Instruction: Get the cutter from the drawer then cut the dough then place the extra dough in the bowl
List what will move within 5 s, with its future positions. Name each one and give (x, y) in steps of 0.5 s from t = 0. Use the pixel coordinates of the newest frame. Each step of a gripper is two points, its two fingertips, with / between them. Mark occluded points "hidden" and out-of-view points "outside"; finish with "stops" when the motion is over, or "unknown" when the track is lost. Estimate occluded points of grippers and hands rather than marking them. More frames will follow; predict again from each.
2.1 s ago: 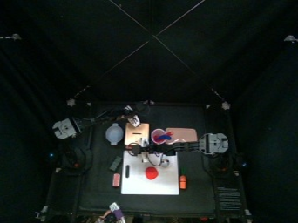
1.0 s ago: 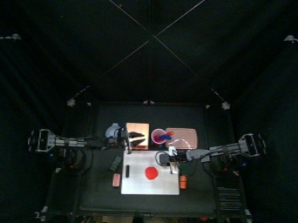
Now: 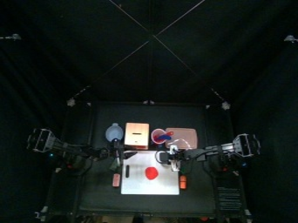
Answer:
round metal cutter: (165, 163) (159, 168) (155, 170) (152, 171) stops
left gripper: (137, 153)/(137, 152) (136, 153)/(136, 152) (136, 153)/(136, 152) (136, 153)/(136, 152) (135, 153)/(135, 152) (135, 154)/(135, 153) (136, 154)/(136, 153) (140, 158)/(139, 155) (143, 162)/(142, 156) (147, 170)/(148, 161) (149, 175)/(151, 165)
right gripper: (164, 163)/(164, 161) (159, 169)/(158, 166) (154, 171)/(154, 168) (152, 172)/(151, 169) (152, 171)/(151, 169) (152, 172)/(151, 168) (152, 174)/(152, 166) (154, 175)/(153, 167) (156, 176)/(155, 168) stops

